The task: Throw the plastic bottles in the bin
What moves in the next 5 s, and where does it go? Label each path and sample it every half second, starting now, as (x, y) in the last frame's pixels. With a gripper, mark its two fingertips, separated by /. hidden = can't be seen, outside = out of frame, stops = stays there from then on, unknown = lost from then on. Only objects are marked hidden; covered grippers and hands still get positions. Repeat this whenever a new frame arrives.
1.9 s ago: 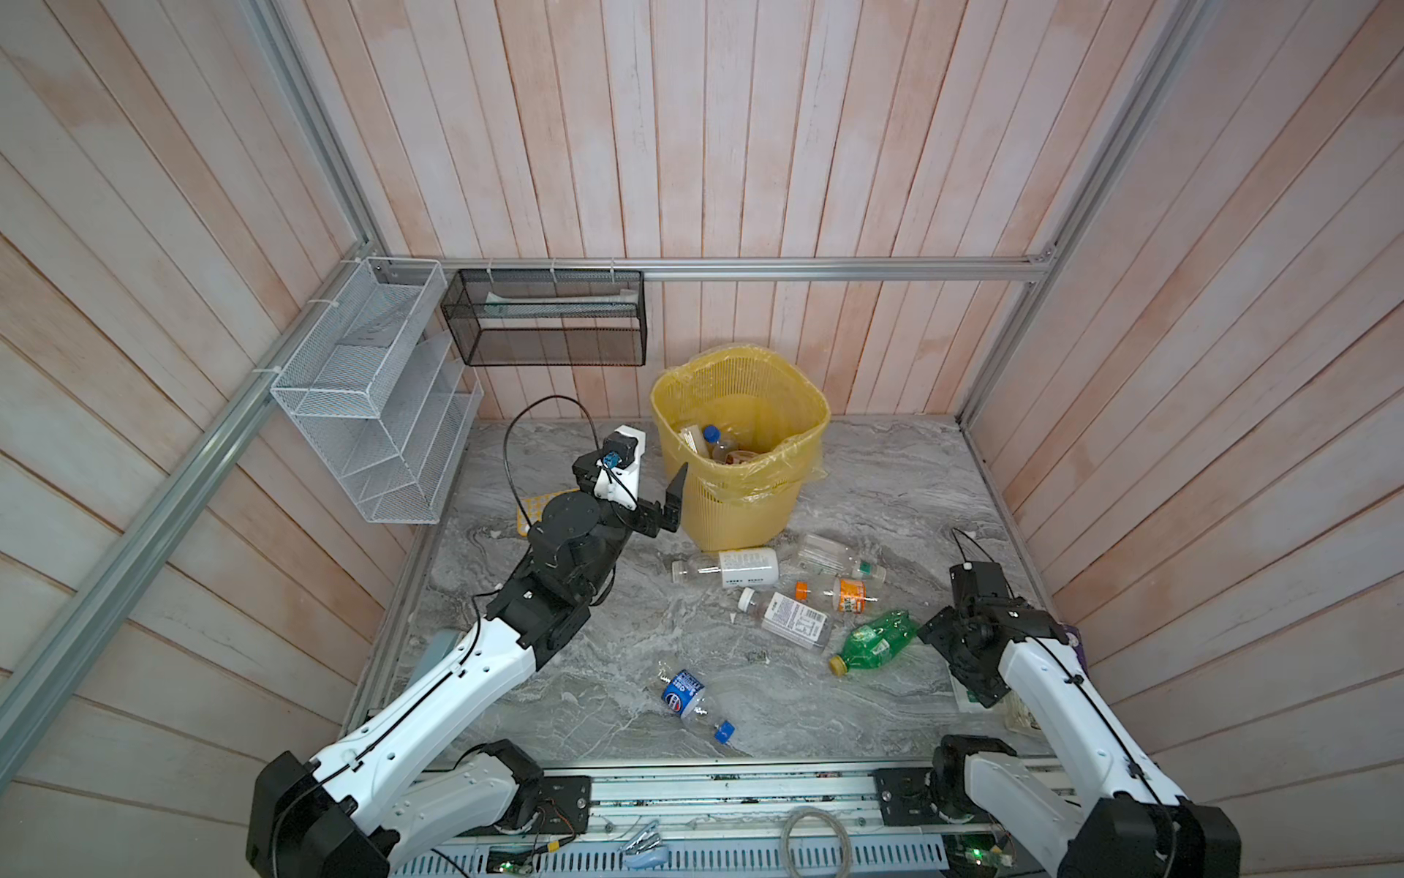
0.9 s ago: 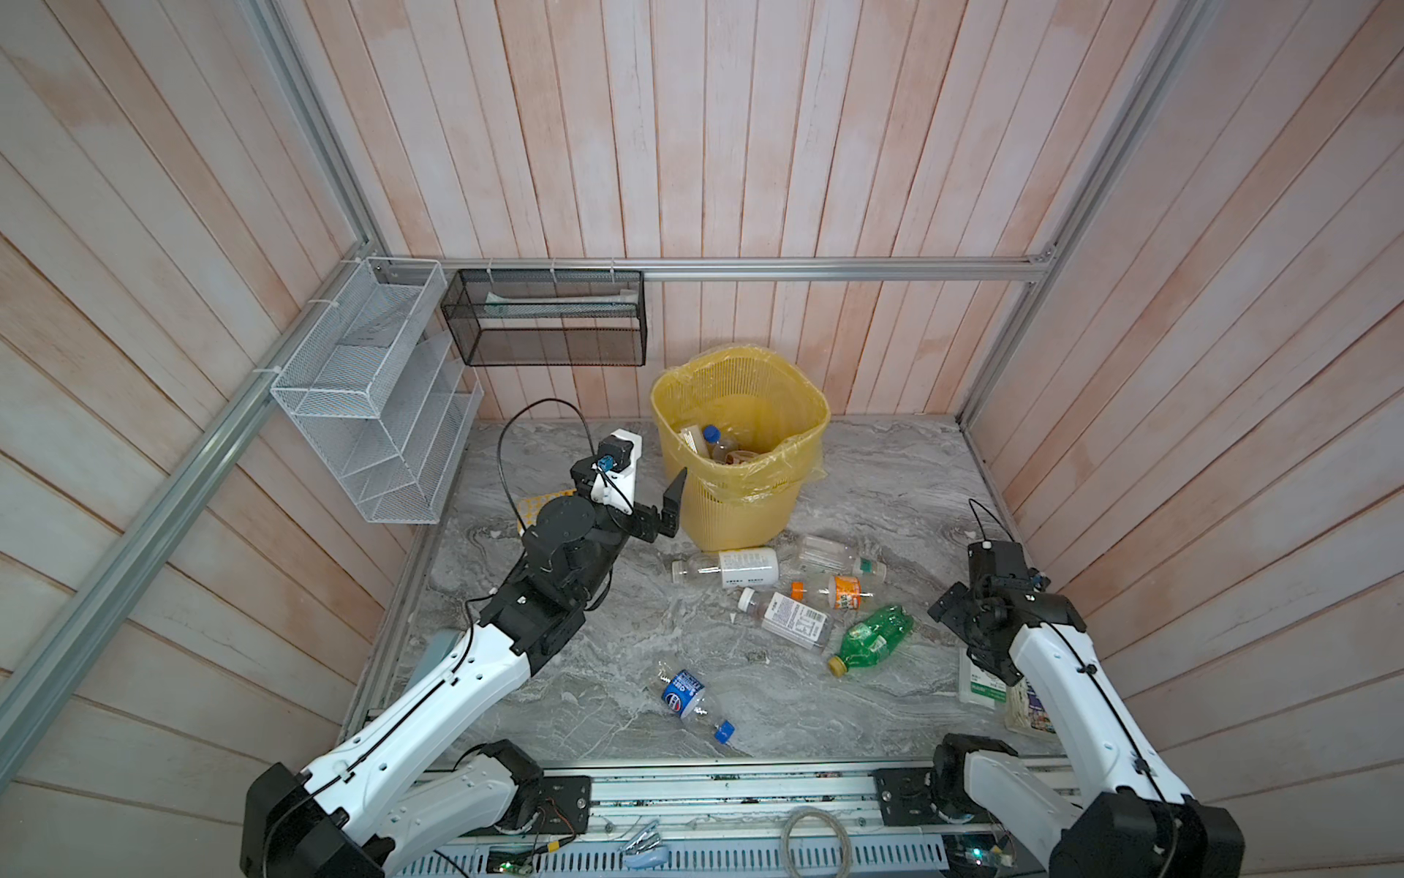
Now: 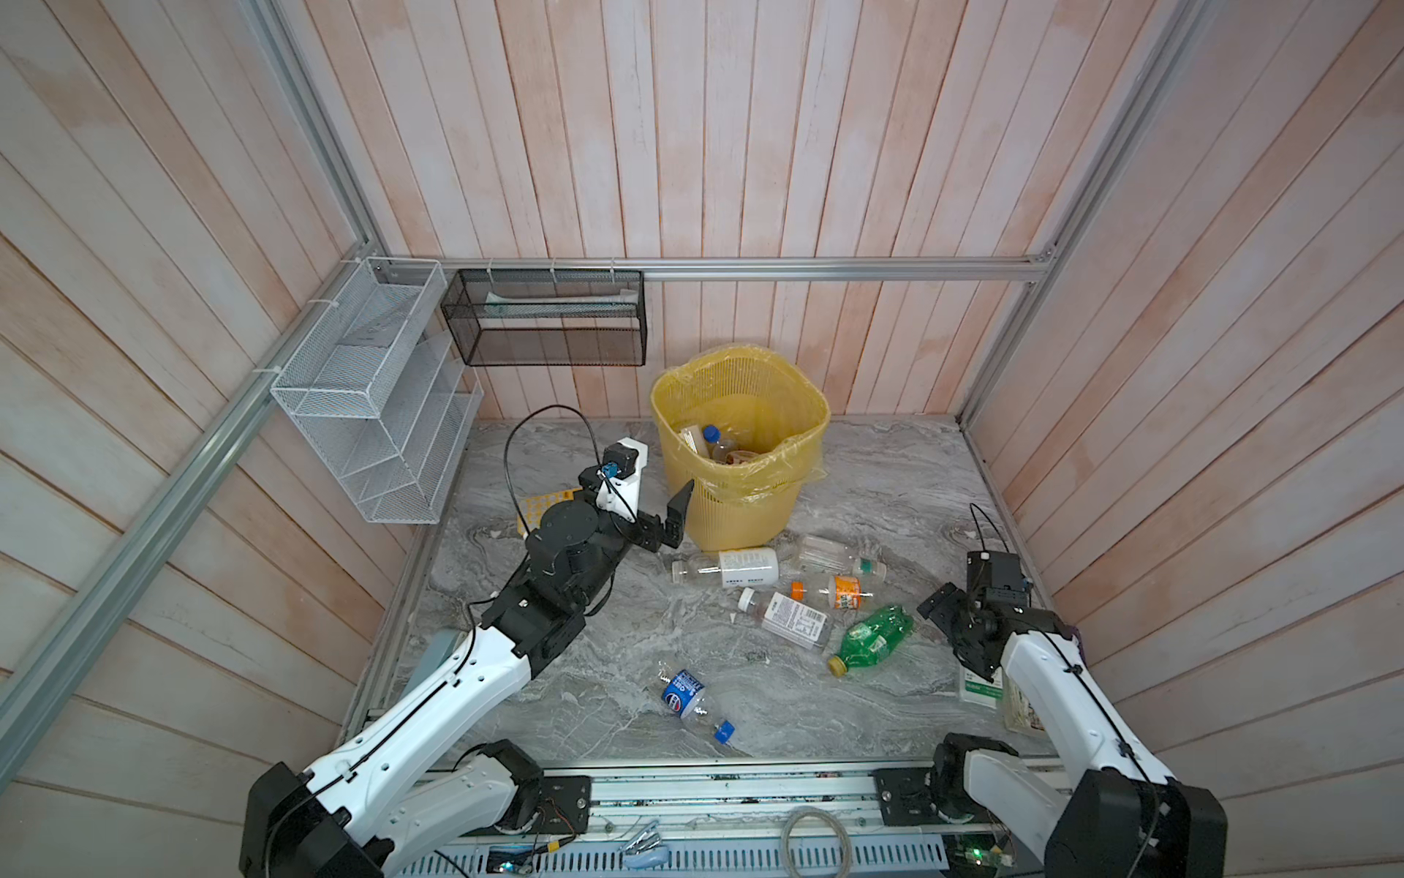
clear bottle with green and white label: (981, 672) (980, 672) (978, 669) (957, 654) (961, 590) (926, 385) (780, 422) (739, 432) stops
robot's left gripper: (632, 458)/(692, 483) (645, 462)/(703, 487) (662, 467)/(716, 494) (660, 467)/(714, 494) (616, 457)/(673, 469) (576, 473)/(631, 468) (573, 490)/(626, 480) (613, 516)/(670, 509) (676, 650)/(731, 629) (671, 715)/(719, 678) (651, 693)/(691, 659)
robot's right gripper: (933, 608)/(970, 648) (953, 610)/(995, 660) (973, 631)/(1013, 684) (945, 631)/(973, 664) (953, 567)/(978, 596) (945, 370)/(963, 391) (784, 354)/(825, 368) (833, 376)/(880, 384) (875, 479)/(928, 485) (875, 494)/(930, 498) (876, 495)/(930, 499)

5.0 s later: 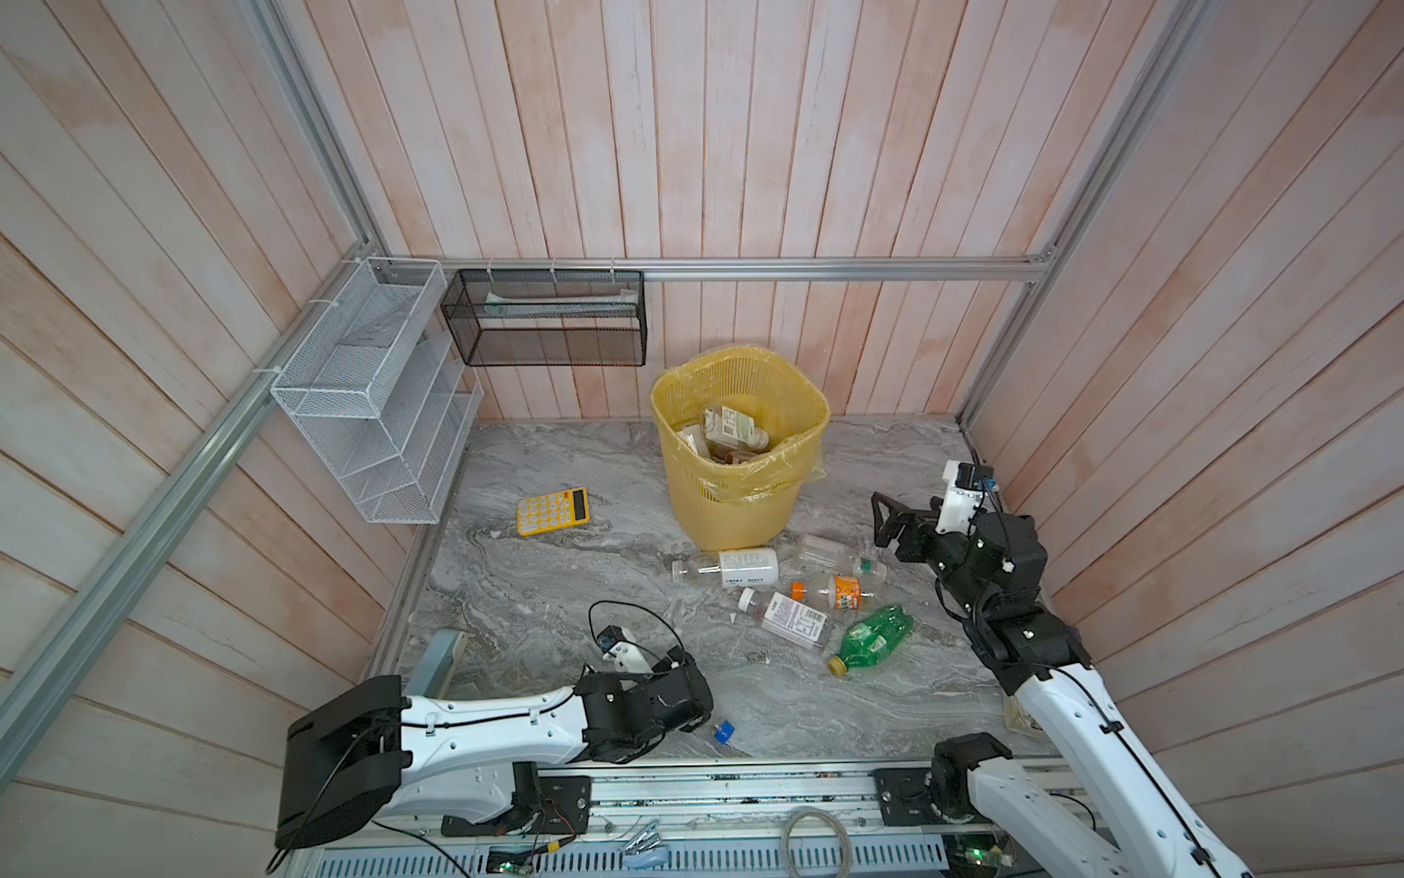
bottle with blue label and cap: (691, 702) (700, 696) (687, 604) (690, 393) (746, 446) stops
green bottle with yellow cap: (873, 639) (873, 639) (873, 639) (873, 639) (873, 639) (873, 639) (874, 633) (891, 607) (932, 546) (950, 431) (781, 443)
robot's left gripper: (651, 693)/(691, 659) (676, 670)/(700, 655) (656, 570)/(677, 560) (631, 343)/(672, 341) (664, 352)/(738, 360) (652, 461)/(719, 476) (629, 495)/(695, 508) (609, 496)/(676, 503) (595, 498)/(662, 499) (590, 511)/(655, 509) (619, 531)/(682, 537)
robot's right gripper: (876, 495)/(930, 499) (872, 494)/(924, 502) (885, 486)/(939, 498) (902, 477)/(958, 490) (909, 483)/(968, 496) (881, 554)/(931, 577) (872, 614)/(907, 641) (867, 611)/(885, 626) (930, 538)/(945, 549) (907, 340)/(922, 344) (816, 337)/(857, 340)

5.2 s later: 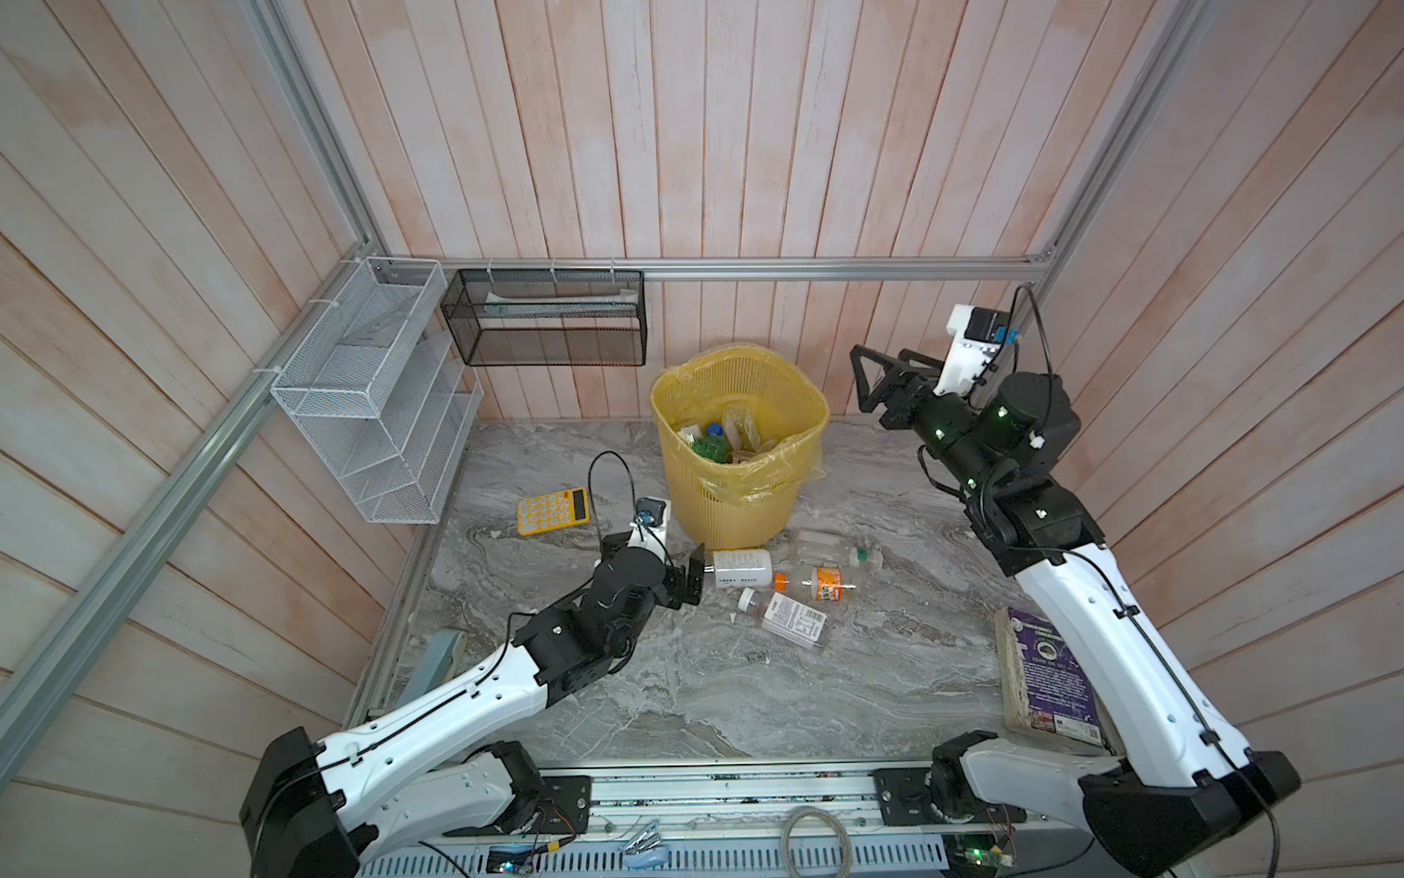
grape juice bottle with white cap: (788, 617) (788, 617) (788, 617) (781, 623) (770, 631) (770, 630) (884, 537) (859, 487) (791, 453) (750, 433) (750, 434)
clear bottle with white label: (726, 569) (726, 569) (726, 569) (726, 569) (726, 569) (726, 569) (726, 569) (726, 572) (726, 577) (728, 588) (732, 608)
robot's left gripper: (642, 533)/(702, 548) (681, 555)/(731, 585) (667, 576)/(720, 592) (645, 581)/(699, 585) (629, 586)/(684, 587) (619, 587)/(675, 587) (616, 584)/(672, 583) (621, 582)/(677, 582) (625, 578)/(682, 581) (661, 580)/(718, 599) (699, 576)/(739, 620)
robot's right gripper: (852, 352)/(897, 354) (854, 508)/(896, 514) (804, 590)/(841, 584) (767, 611)/(801, 597) (746, 632)/(776, 614) (743, 632)/(770, 616) (835, 542)/(870, 530) (833, 367)/(881, 354) (777, 363)/(838, 345) (828, 450)/(882, 445) (865, 547)/(911, 559)

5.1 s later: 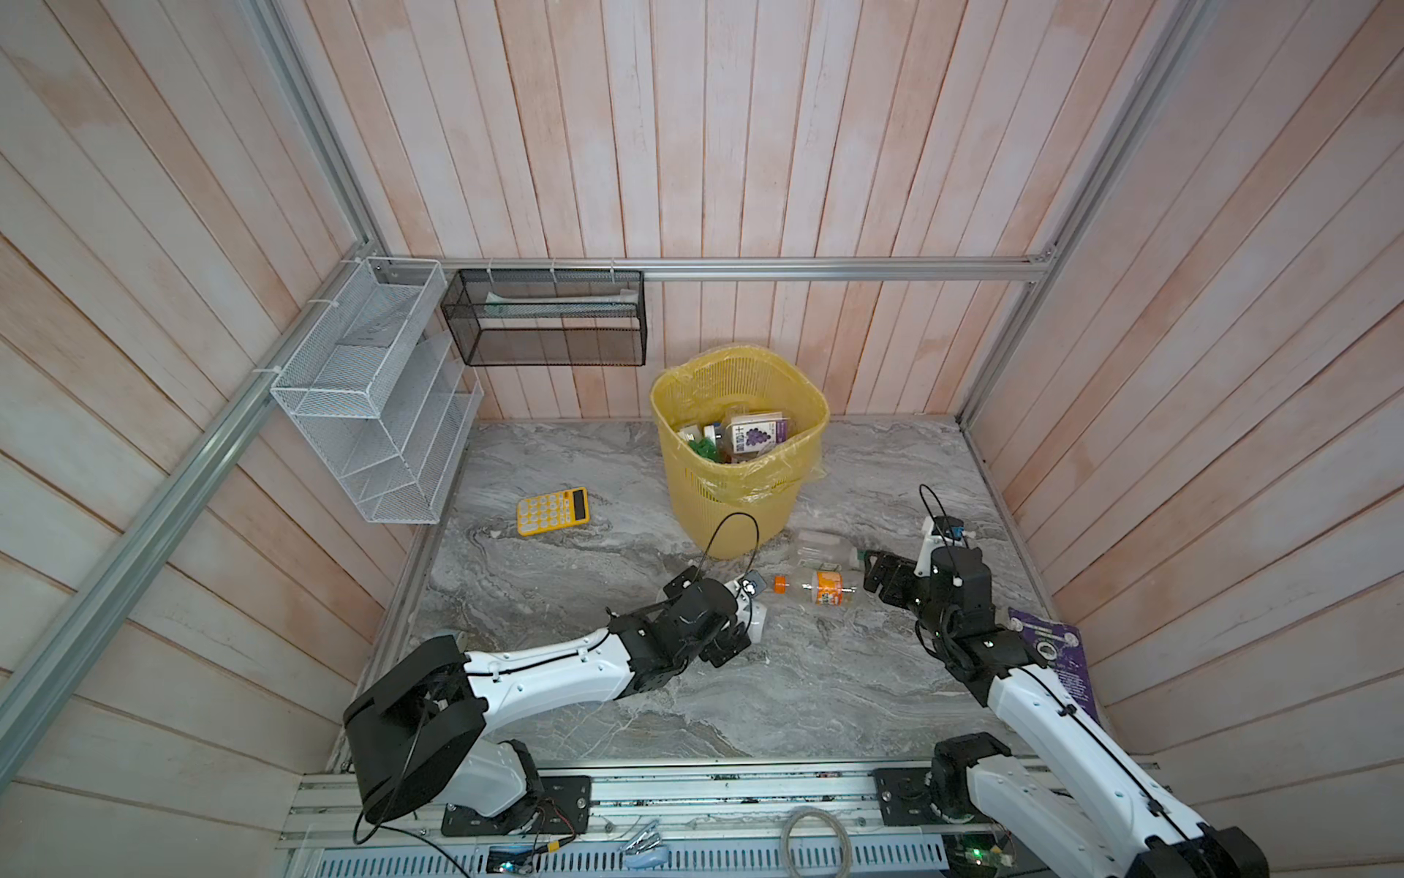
clear bottle with white label: (733, 612) (737, 626) (740, 633) (693, 573) (680, 414) (732, 394) (757, 432) stops
bottle with orange label and cap: (818, 586) (818, 586) (818, 586) (818, 586) (818, 586) (818, 586) (818, 586) (814, 583) (814, 594) (829, 591) (907, 461)
robot's left gripper: (705, 576)/(740, 625) (726, 604)/(740, 661) (733, 619)/(742, 657) (724, 552)/(750, 588) (646, 399)/(694, 432) (707, 343)/(761, 369) (670, 381)/(732, 409) (619, 496)/(679, 512) (596, 522)/(656, 532) (585, 529)/(646, 536) (578, 543)/(637, 539)
robot's right gripper: (868, 551)/(913, 565) (869, 549)/(913, 564) (870, 549)/(913, 563) (872, 545)/(915, 561) (876, 539)/(918, 555) (881, 544)/(923, 560) (866, 562)/(901, 585) (828, 571)/(858, 597) (820, 562)/(849, 586) (822, 573)/(840, 586) (941, 428)/(961, 440)

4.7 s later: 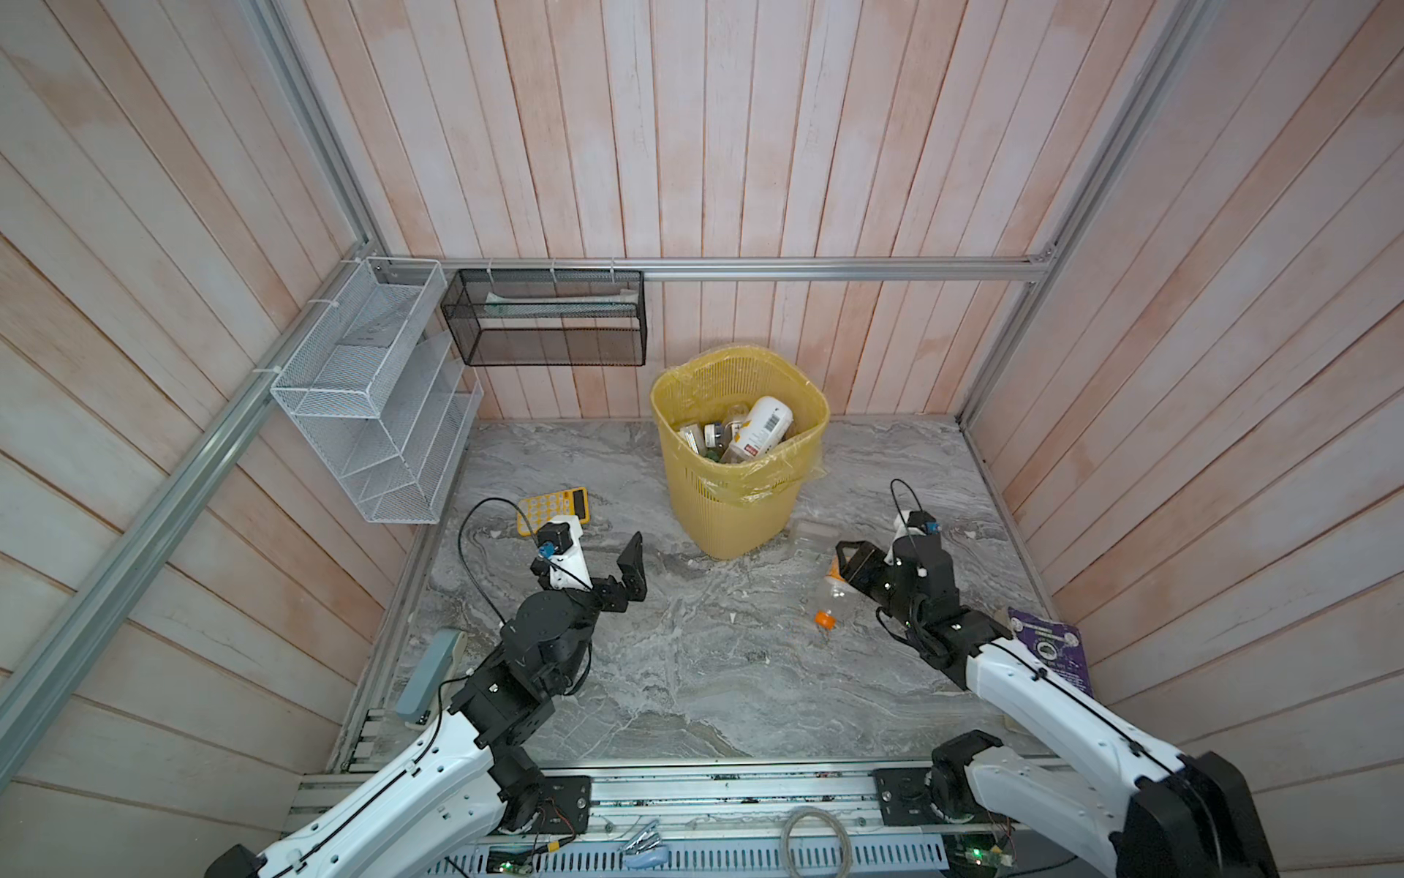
bottle with orange label and cap: (838, 584) (952, 380) (756, 413) (712, 421) stops
clear bottle with green cap: (831, 544) (831, 544) (831, 544) (831, 544) (831, 544) (831, 544) (831, 544) (831, 544) (834, 545) (835, 538) (796, 497)
robot's left gripper: (578, 534)/(639, 536) (582, 552)/(640, 547) (587, 561)/(644, 557) (592, 559)/(649, 555) (601, 566)/(656, 562) (595, 569)/(650, 564) (593, 569)/(649, 565) (596, 572)/(651, 568) (594, 574)/(649, 569) (588, 575)/(644, 569) (572, 578)/(627, 566)
robot's right gripper: (841, 542)/(860, 554) (958, 343)/(978, 354) (756, 330)/(804, 332) (859, 379)/(910, 390) (860, 497)/(904, 516) (837, 517)/(880, 517) (821, 544)/(855, 544) (816, 551)/(856, 550) (818, 544)/(854, 538) (849, 531)/(872, 531) (934, 371)/(959, 373)

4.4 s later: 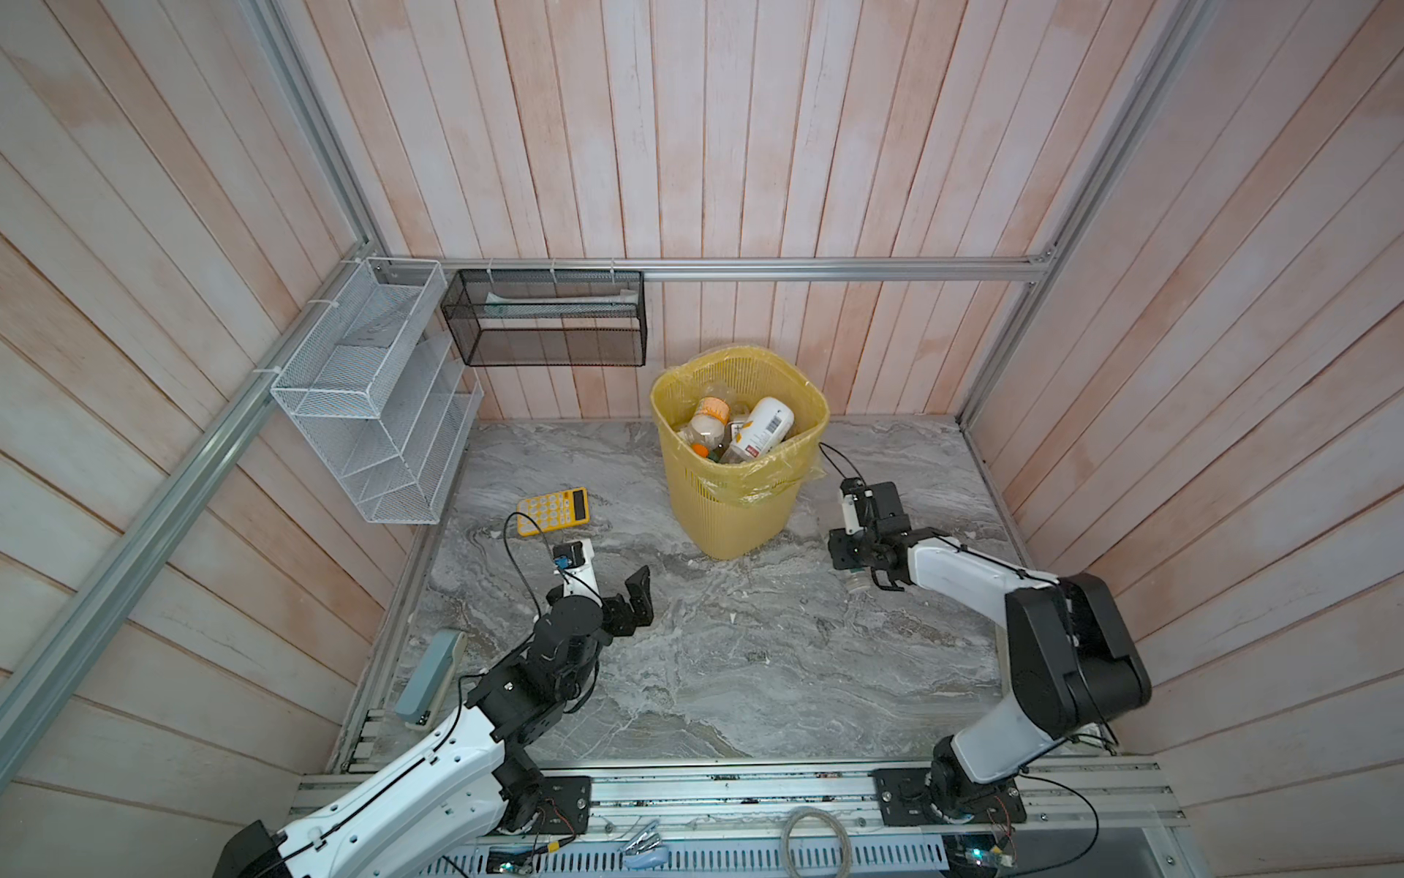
clear bottle with green cap: (842, 547) (804, 505) (765, 463) (726, 421) stops
robot's left gripper: (592, 575)/(647, 570) (572, 576)/(627, 565) (579, 579)/(634, 568) (581, 576)/(637, 566) (578, 577)/(633, 565) (560, 579)/(617, 563) (530, 560)/(591, 545) (499, 548)/(560, 531) (488, 551)/(546, 536) (497, 535)/(552, 524) (499, 537)/(554, 527)
robot's right gripper: (832, 541)/(854, 539) (924, 410)/(951, 412) (750, 343)/(784, 338) (851, 324)/(914, 317) (863, 455)/(918, 457) (871, 537)/(923, 538) (875, 536)/(920, 535) (886, 530)/(931, 531) stops

